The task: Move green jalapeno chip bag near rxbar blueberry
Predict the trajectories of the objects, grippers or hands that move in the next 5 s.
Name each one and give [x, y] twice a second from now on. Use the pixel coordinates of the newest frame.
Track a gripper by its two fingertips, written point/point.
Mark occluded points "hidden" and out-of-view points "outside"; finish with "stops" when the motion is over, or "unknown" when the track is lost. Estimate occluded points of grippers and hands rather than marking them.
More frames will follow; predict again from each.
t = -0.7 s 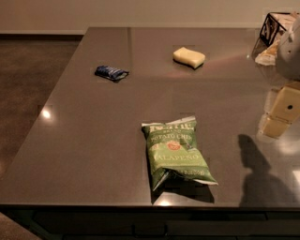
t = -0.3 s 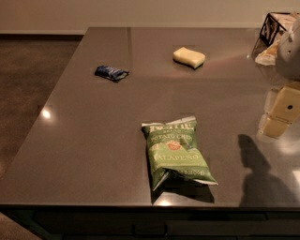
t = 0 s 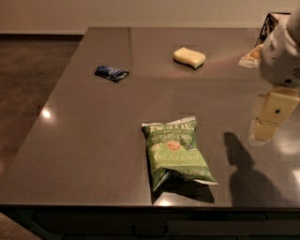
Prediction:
green jalapeno chip bag: [175, 152] [175, 152] [175, 152] [175, 152] [174, 150] [169, 145] [155, 132] [141, 119] [129, 110] [118, 103] [113, 94]
robot gripper: [240, 64]/[255, 143] [196, 81]/[236, 152] [166, 102]/[224, 162] [149, 121]/[216, 173] [150, 131]/[206, 172] [153, 131]/[191, 163] [148, 119]/[170, 142] [140, 107]/[152, 124] [130, 100]/[137, 116] [121, 94]/[125, 110] [116, 87]/[118, 101]

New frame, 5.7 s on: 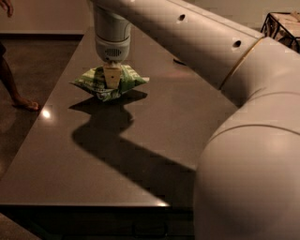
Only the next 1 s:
green jalapeno chip bag: [109, 83] [109, 88] [109, 93]
robot gripper: [111, 76]/[112, 89] [111, 74]/[112, 94] [111, 71]/[112, 99]

